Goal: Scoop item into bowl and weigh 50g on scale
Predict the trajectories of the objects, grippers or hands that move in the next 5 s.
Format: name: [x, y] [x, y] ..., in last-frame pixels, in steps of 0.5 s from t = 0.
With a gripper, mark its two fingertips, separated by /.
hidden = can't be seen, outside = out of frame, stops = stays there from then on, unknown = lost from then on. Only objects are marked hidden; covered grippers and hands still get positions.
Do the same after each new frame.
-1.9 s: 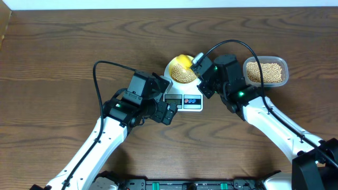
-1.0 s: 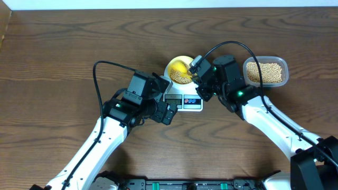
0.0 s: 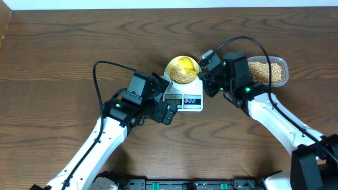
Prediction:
yellow plastic scoop: [191, 68] [186, 70] [183, 73] [199, 60] [215, 47] [231, 34] [255, 32] [270, 35] [273, 47] [275, 57] [274, 65]
robot's right gripper: [200, 75]/[200, 75] [195, 79]/[195, 79] [192, 81]/[192, 81] [200, 73]/[200, 73] [210, 65]/[210, 65] [247, 47]/[247, 47] [271, 44]/[271, 44] [289, 43]/[289, 43] [284, 55]/[284, 55] [280, 66]/[280, 66] [275, 75]/[275, 75]

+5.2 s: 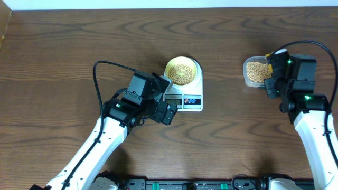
yellow plastic scoop: [273, 67] [256, 41] [230, 28] [210, 39] [200, 52] [189, 64] [186, 70] [186, 71] [187, 71] [191, 69] [183, 73]
robot's right gripper: [275, 75]/[275, 75] [254, 47]/[254, 47] [245, 41]/[245, 41] [214, 57]/[214, 57] [194, 71]/[194, 71] [195, 75]/[195, 75] [193, 81]/[193, 81] [191, 83]/[191, 83] [200, 78]/[200, 78] [199, 78]/[199, 78] [193, 82]/[193, 82]

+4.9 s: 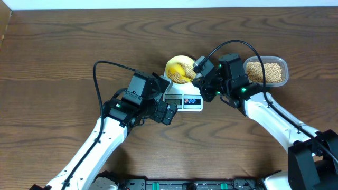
yellow plastic scoop: [183, 73] [188, 70] [196, 60] [214, 44] [246, 32] [275, 25] [299, 18] [302, 11] [288, 12] [241, 29] [196, 45]
robot's right gripper: [193, 82]/[193, 82] [200, 75]/[200, 75] [206, 69]/[206, 69] [227, 54]/[227, 54] [261, 46]/[261, 46] [281, 43]/[281, 43] [301, 31]/[301, 31] [303, 26]/[303, 26] [285, 26]/[285, 26] [225, 44]/[225, 44] [207, 57]/[207, 57]

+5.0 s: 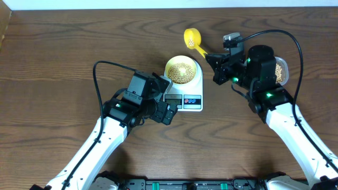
yellow plastic scoop: [196, 44] [193, 49] [191, 52] [191, 54] [190, 54] [190, 53] [209, 43] [241, 33] [271, 24] [286, 27] [279, 55]
robot's right gripper: [207, 57]/[207, 57] [203, 62]/[203, 62] [202, 65]/[202, 65] [202, 66]/[202, 66] [201, 65]/[201, 65] [201, 65]/[201, 65] [220, 56]/[220, 56] [246, 47]/[246, 47] [280, 40]/[280, 40] [291, 39]/[291, 39] [281, 65]/[281, 65]

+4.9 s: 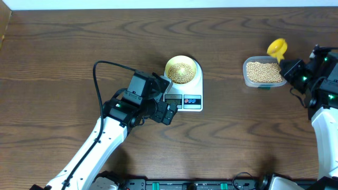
yellow plastic scoop: [279, 54] [278, 63] [278, 70] [278, 73] [276, 77] stops
robot's right gripper: [282, 63]/[282, 63] [274, 76]/[274, 76] [275, 77]/[275, 77] [263, 74]/[290, 80] [283, 63]/[313, 74] [295, 70]/[328, 83] [280, 90]/[311, 102] [277, 97]/[308, 108] [271, 88]/[306, 91] [270, 93]/[304, 97] [268, 99]/[301, 102]

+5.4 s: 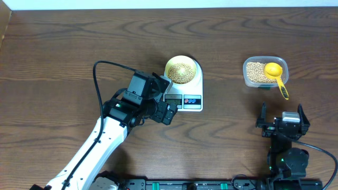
robot's right gripper: [264, 103]/[297, 105] [255, 106]/[287, 104] [253, 107]/[284, 103] [254, 106]/[285, 105] [257, 105]/[288, 105] stops

